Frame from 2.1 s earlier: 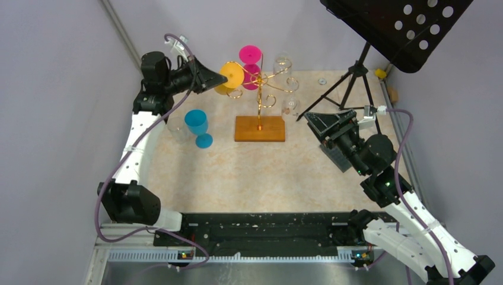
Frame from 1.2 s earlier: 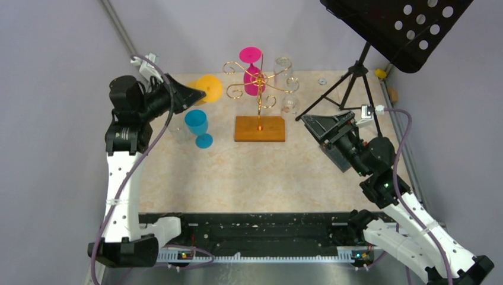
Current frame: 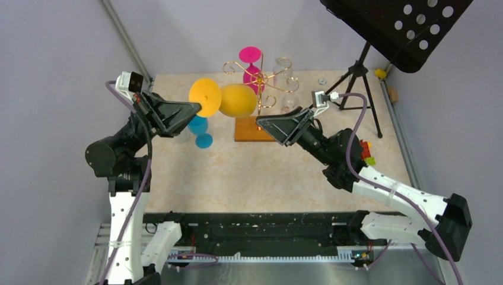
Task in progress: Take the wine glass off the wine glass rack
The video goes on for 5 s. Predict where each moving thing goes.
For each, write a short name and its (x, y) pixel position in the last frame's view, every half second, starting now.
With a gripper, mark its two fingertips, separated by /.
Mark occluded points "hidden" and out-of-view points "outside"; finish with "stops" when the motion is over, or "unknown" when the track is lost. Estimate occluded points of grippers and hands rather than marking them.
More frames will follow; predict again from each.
yellow wine glass: (227, 99) (229, 100) (237, 99) (245, 95) (244, 102) (232, 124) (219, 145) (213, 150) (207, 151) stops
robot's left gripper: (199, 103)/(199, 103) (191, 107)/(191, 107) (183, 109)/(183, 109) (208, 100)/(189, 99) (172, 110)/(191, 105) (152, 120)/(176, 112) (135, 122)/(160, 110) (128, 122)/(153, 109) (118, 121)/(144, 106) (120, 121)/(146, 107) (133, 118)/(159, 107)
robot's right gripper: (257, 120)/(257, 117) (261, 117)/(255, 107) (259, 121)/(259, 121) (271, 115)/(271, 115) (250, 99)/(250, 99) (219, 129)/(219, 129) (211, 145)/(211, 145) (204, 153)/(204, 153) (195, 154)/(196, 153) (189, 158)/(197, 151) (198, 124)/(210, 115)

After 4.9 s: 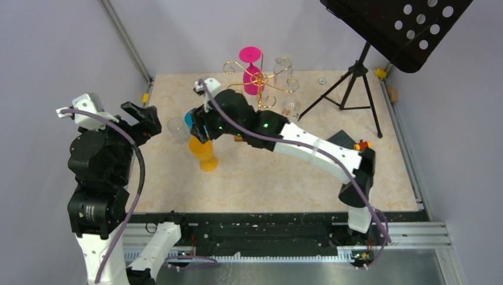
clear wine glass: (291, 98) (291, 98) (291, 98) (291, 98) (291, 98) (291, 98) (291, 98) (292, 92) (296, 94) (288, 95) (282, 89)
robot's left gripper: (128, 119)/(154, 107) (158, 112)/(182, 110) (167, 113)/(191, 112) (169, 113)/(193, 113) stops
robot's right gripper: (192, 131)/(204, 122) (261, 82)/(278, 78) (305, 78)/(319, 82) (302, 77)/(311, 82) (300, 80)/(305, 84) (302, 81)/(304, 82) (300, 79)/(303, 82) (300, 78)/(301, 79) (301, 79)/(301, 79) (295, 82)/(296, 83) (288, 80)/(289, 80)

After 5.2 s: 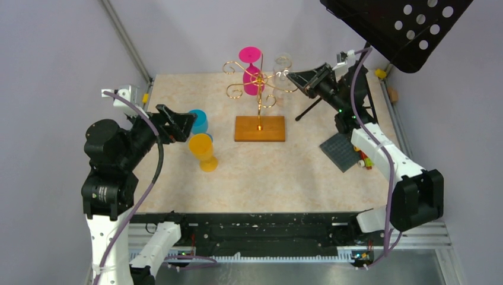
clear wine glass: (280, 87) (281, 78) (296, 75) (311, 91) (301, 119) (281, 135) (278, 135) (275, 136) (271, 121) (267, 97) (268, 89)
robot's left gripper: (172, 113)/(195, 113) (173, 113)/(196, 113) (175, 114)/(197, 114) (196, 110)/(213, 114) (257, 117)/(267, 133) (286, 116)/(291, 133) (288, 124)/(290, 135) (293, 127)/(293, 127) (286, 116)/(286, 117) (273, 76)/(274, 77) (268, 62)/(268, 62)
robot's right gripper: (288, 75)/(288, 75) (292, 70)/(292, 70) (312, 64)/(312, 64) (327, 78)/(327, 79) (321, 105)/(321, 105) (300, 114)/(300, 114) (299, 111)/(298, 111) (297, 111)/(296, 111) (304, 104)/(296, 115) (304, 106)/(296, 114) (296, 108)/(284, 110)

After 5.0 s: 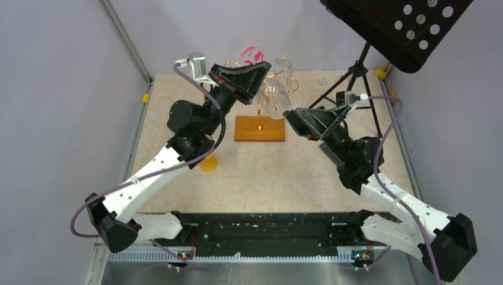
clear wine glass: (268, 88) (265, 89) (261, 90) (258, 89) (253, 89) (248, 95) (239, 130) (234, 145) (229, 154) stops
robot's left gripper: (268, 62)/(268, 63) (262, 63)/(262, 64) (256, 65)/(256, 65) (251, 69)/(256, 76) (233, 87)/(242, 97) (183, 109)/(201, 121) (177, 110)/(198, 122) (172, 109)/(195, 119) (166, 110)/(189, 119) (161, 110)/(185, 118) (151, 112)/(175, 118)
robot's right gripper: (296, 108)/(284, 109) (291, 111)/(283, 109) (283, 111)/(282, 111) (279, 108)/(279, 108) (274, 105)/(273, 105) (267, 107)/(267, 107) (255, 139)/(255, 138) (250, 159)/(250, 159) (239, 168)/(239, 168) (237, 167)/(238, 167) (231, 165)/(232, 164)

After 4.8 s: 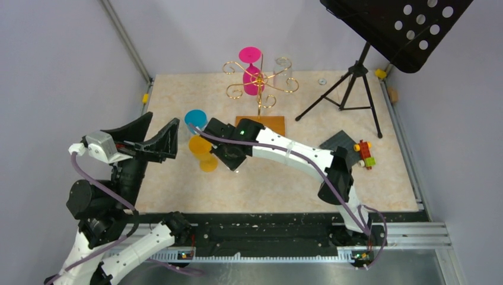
robot's left gripper: (154, 111)/(178, 118) (148, 112)/(171, 118) (148, 112)/(172, 118) (146, 112)/(170, 118) (146, 112)/(171, 117) (174, 102)/(199, 105) (202, 72)/(222, 69) (216, 56)/(228, 47) (233, 54)/(239, 46) (240, 55)/(242, 50) (242, 51)/(243, 48)
robot's right gripper: (233, 166)/(233, 166) (231, 163)/(233, 160) (230, 157)/(234, 153) (223, 152)/(228, 148) (215, 141)/(223, 135) (243, 110)/(254, 105) (272, 101)/(284, 99) (278, 105)/(289, 103) (277, 107)/(288, 105) stops

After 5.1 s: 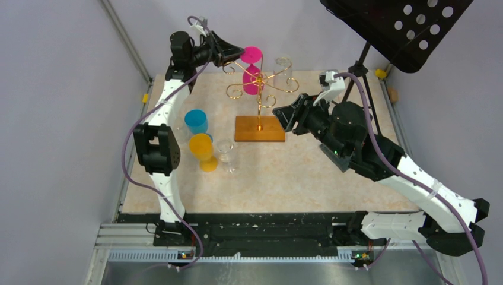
pink wine glass: (252, 72) (252, 69) (251, 65) (253, 61) (256, 57) (257, 62) (256, 66) (253, 65) (245, 63) (230, 54) (234, 42)
robot's left gripper: (243, 52)/(243, 50) (244, 53)/(245, 51) (246, 51)/(246, 51) (244, 46)/(244, 46) (249, 43)/(249, 43) (251, 48)/(251, 48) (250, 52)/(250, 52) (246, 50)/(246, 50) (238, 47)/(238, 47) (223, 39)/(223, 39) (217, 29)/(217, 29)

